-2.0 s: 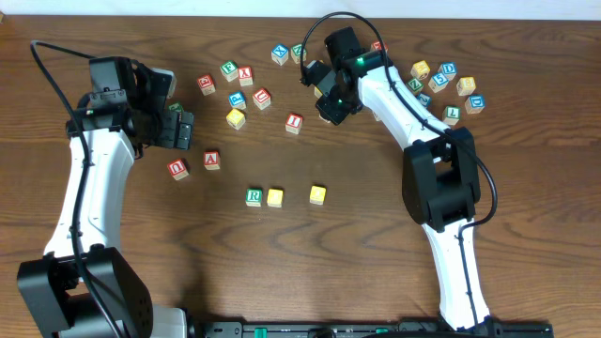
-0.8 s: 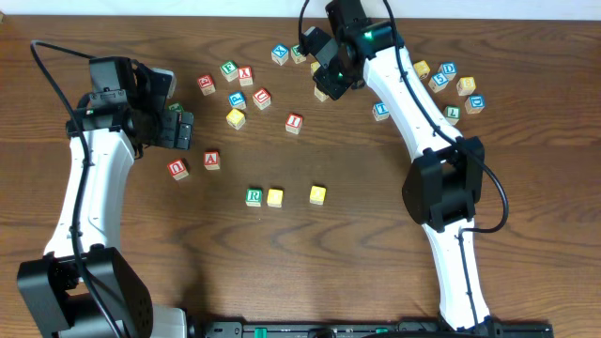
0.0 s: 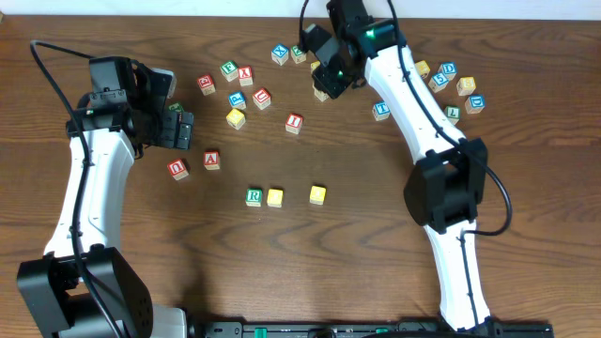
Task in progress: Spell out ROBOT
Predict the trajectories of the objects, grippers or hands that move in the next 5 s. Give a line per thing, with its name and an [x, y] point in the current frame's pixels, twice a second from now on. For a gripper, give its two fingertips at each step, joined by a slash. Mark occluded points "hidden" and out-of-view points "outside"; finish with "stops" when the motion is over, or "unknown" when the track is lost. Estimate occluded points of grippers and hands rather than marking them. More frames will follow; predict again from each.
robot's right gripper: [319, 84]/[325, 79] [319, 91]/[327, 84] [301, 123]/[310, 117] [299, 136]/[309, 133] [303, 162]/[312, 160] [301, 162]/[310, 161] [297, 169]/[307, 168] [298, 178]/[308, 178] [291, 185]/[301, 184] [287, 191]/[297, 190] [292, 191]/[302, 191]

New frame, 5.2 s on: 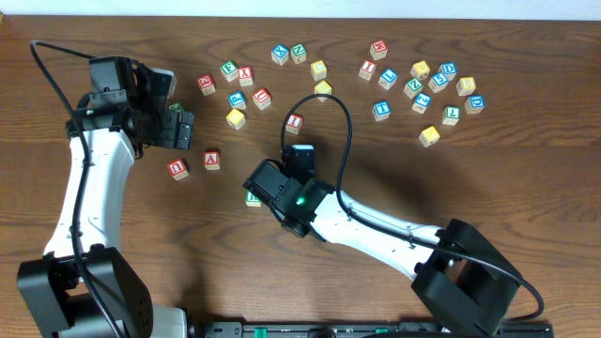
robot's right gripper: [293, 191]/[302, 191] [295, 196]/[304, 197] [289, 199]/[298, 199] stops

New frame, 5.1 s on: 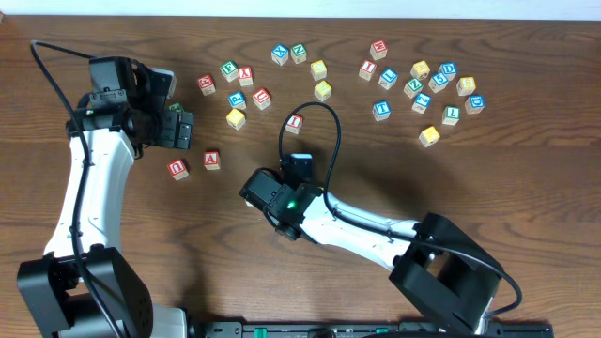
robot's right gripper: [290, 200]/[307, 200] [290, 198]/[307, 199] [292, 189]/[310, 189] [320, 139]/[345, 142] [390, 92]/[417, 93] [376, 113]/[397, 108] [364, 113]/[387, 105] [368, 110]/[394, 102] [367, 110]/[393, 102] [370, 100]/[391, 95] [378, 104]/[401, 100]

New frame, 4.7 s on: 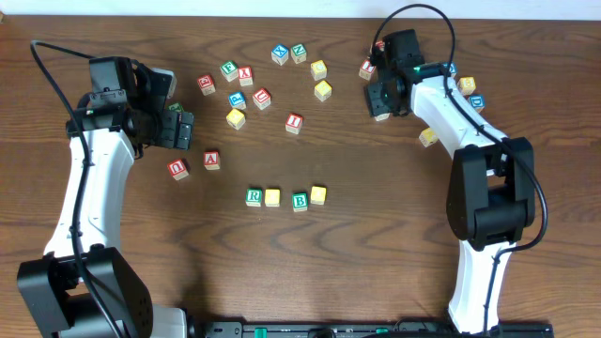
blue T block: [380, 111] [380, 111] hidden hidden hidden hidden [379, 111] [369, 121] [364, 120] hidden hidden
robot's right gripper: [372, 102]/[395, 97] [378, 104]/[401, 100] [374, 112]/[391, 109] [375, 112]/[389, 110] [376, 111]/[388, 109] [378, 103]/[387, 102] [379, 107]/[387, 106] [362, 118]/[370, 117] [360, 126]/[368, 125] [355, 167]/[364, 166] [335, 194]/[343, 193]

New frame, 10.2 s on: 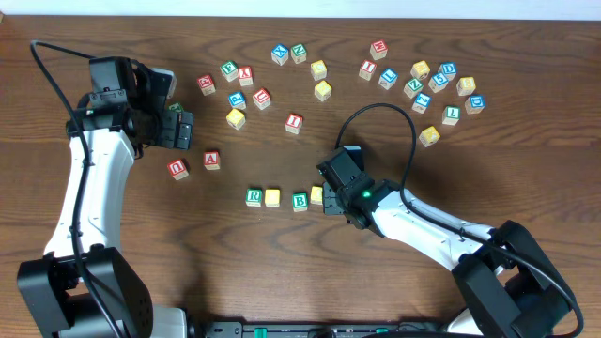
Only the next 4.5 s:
robot's right gripper: [333, 194]/[345, 193] [331, 194]/[347, 193] [330, 194]/[348, 193] [327, 194]/[351, 193] [328, 194]/[350, 193] [328, 194]/[350, 193] [329, 194]/[351, 193] [332, 189]/[355, 188] [334, 175]/[347, 174] [323, 188]/[325, 188]

